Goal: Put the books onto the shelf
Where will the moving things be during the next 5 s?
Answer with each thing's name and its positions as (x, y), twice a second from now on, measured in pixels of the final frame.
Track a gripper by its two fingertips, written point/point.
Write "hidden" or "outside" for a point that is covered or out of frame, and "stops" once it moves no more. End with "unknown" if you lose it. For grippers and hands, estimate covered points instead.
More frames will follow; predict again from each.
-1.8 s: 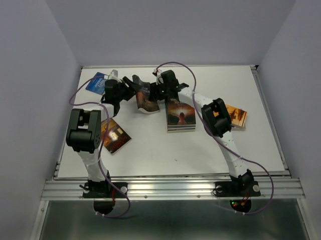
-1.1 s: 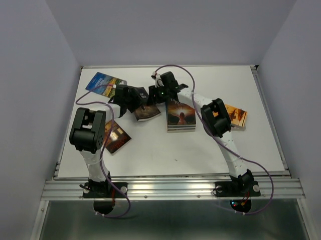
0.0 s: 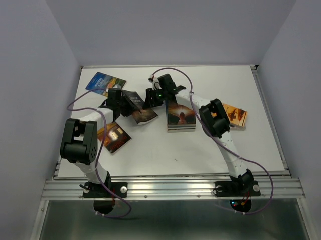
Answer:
dark A Tale of Two Cities book: (139, 107) (136, 98) (165, 84) (180, 96) (183, 100) (181, 103) stops
robot's left gripper: (136, 110)/(139, 108) (135, 102)/(137, 100) (163, 88)/(165, 87) (181, 100)/(184, 100) (177, 104)/(184, 102) (168, 103)/(181, 101) (163, 99)/(177, 98) (164, 94)/(177, 93) (164, 98)/(177, 96) (167, 104)/(180, 102) (168, 106)/(182, 104)
robot's right gripper: (143, 109)/(148, 108) (144, 97)/(155, 95) (195, 69)/(210, 74) (214, 80)/(229, 87) (212, 81)/(226, 89) (207, 86)/(221, 92) (205, 93)/(219, 98) stops

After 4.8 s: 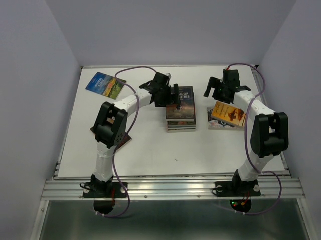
robot's left gripper: (167, 106)/(181, 104) (169, 108)/(183, 106) (164, 100)/(178, 97) (148, 89)/(162, 84) (136, 92)/(149, 86) (121, 96)/(133, 88) (103, 101)/(113, 90) (103, 97)/(111, 86) (100, 93)/(106, 83) (101, 96)/(106, 87) (102, 100)/(110, 92)
robot's right gripper: (205, 95)/(219, 100) (204, 95)/(219, 100) (202, 100)/(217, 103) (196, 110)/(211, 110) (196, 111)/(211, 112) (199, 108)/(215, 109) (206, 87)/(223, 90) (193, 87)/(209, 87) stops

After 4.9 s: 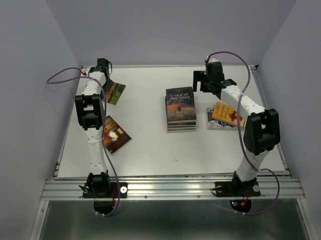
blue and green Animal Farm book: (105, 91) (112, 94) (125, 101) (137, 108) (143, 111) (143, 111) (144, 111) (146, 111) (149, 108) (152, 104) (149, 111)
robot's left gripper: (101, 99)/(109, 91) (107, 100)/(117, 95) (121, 103)/(133, 100) (131, 115)/(145, 111) (124, 115)/(136, 106) (128, 119)/(139, 110) (130, 119)/(138, 111) (134, 115)/(140, 109) (138, 105)/(143, 100) (145, 99)/(149, 94) (146, 112)/(147, 111)
robot's right gripper: (195, 87)/(211, 87) (194, 89)/(210, 89) (195, 90)/(211, 90) (178, 90)/(193, 86) (147, 98)/(159, 91) (145, 106)/(155, 101) (147, 107)/(154, 103) (150, 107)/(154, 105) (151, 106)/(156, 104) (152, 106)/(156, 104) (150, 108)/(155, 107)

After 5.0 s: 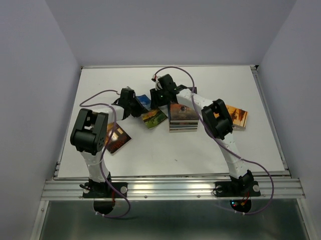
blue and green Animal Farm book: (149, 111) (144, 110) (159, 104) (174, 99) (186, 95) (185, 98) (184, 100) (186, 102) stops
robot's left gripper: (146, 112)/(147, 111) (142, 110)/(143, 109) (147, 83)/(148, 82) (186, 85)/(187, 85) (185, 96)/(186, 96) (183, 99)/(184, 99) (183, 100)/(184, 100) (179, 101)/(187, 101) (170, 99)/(182, 99) (149, 98)/(164, 94) (109, 117)/(122, 107)
robot's right gripper: (150, 108)/(155, 107) (145, 110)/(155, 107) (164, 74)/(180, 73) (212, 81)/(228, 87) (213, 81)/(229, 87) (212, 83)/(227, 89) (211, 83)/(226, 89) (210, 84)/(225, 90) (209, 84)/(224, 90) (205, 96)/(220, 100) (202, 97)/(217, 100)

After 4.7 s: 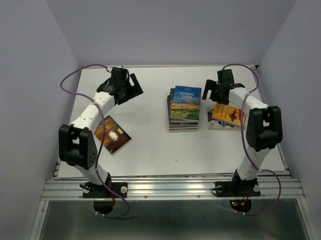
brown and orange book with a lit doorway: (111, 134) (111, 134) (111, 134) (111, 134) (112, 134) (116, 129) (117, 123) (118, 119) (118, 119) (122, 119) (130, 121)
robot's left gripper: (128, 100)/(142, 93) (103, 122)/(114, 110) (100, 129)/(110, 116) (97, 136)/(106, 122) (101, 151)/(108, 136) (123, 143)/(131, 130) (139, 116)/(148, 105) (129, 92)/(142, 82) (99, 113)/(111, 104) (102, 115)/(113, 107) (118, 121)/(129, 113)
robot's right gripper: (204, 98)/(219, 102) (201, 96)/(215, 99) (198, 95)/(213, 97) (199, 92)/(214, 94) (209, 83)/(225, 86) (209, 89)/(225, 92) (210, 91)/(226, 94) (196, 92)/(212, 92) (144, 109)/(158, 108) (130, 123)/(144, 121) (131, 125)/(144, 122)

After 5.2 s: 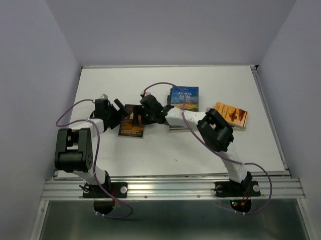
brown and orange book with a lit doorway: (133, 121) (141, 121) (145, 117) (147, 117) (148, 113) (144, 110) (143, 110) (144, 110) (140, 108) (150, 97) (171, 87)
robot's left gripper: (121, 122)/(131, 113) (129, 126)/(137, 117) (133, 121)/(140, 114) (139, 123)/(144, 116) (143, 113)/(146, 107) (146, 105)/(150, 101) (144, 107)/(151, 103) (148, 105)/(148, 105) (140, 104)/(141, 104) (132, 90)/(134, 90) (169, 79)/(171, 78)
robot's right gripper: (133, 123)/(146, 121) (145, 117)/(150, 117) (147, 115)/(152, 116) (151, 112)/(156, 112) (152, 111)/(156, 111) (146, 118)/(149, 119) (145, 120)/(148, 120) (144, 124)/(147, 125) (142, 128)/(146, 128) (158, 90)/(172, 90) (214, 81)/(227, 89)

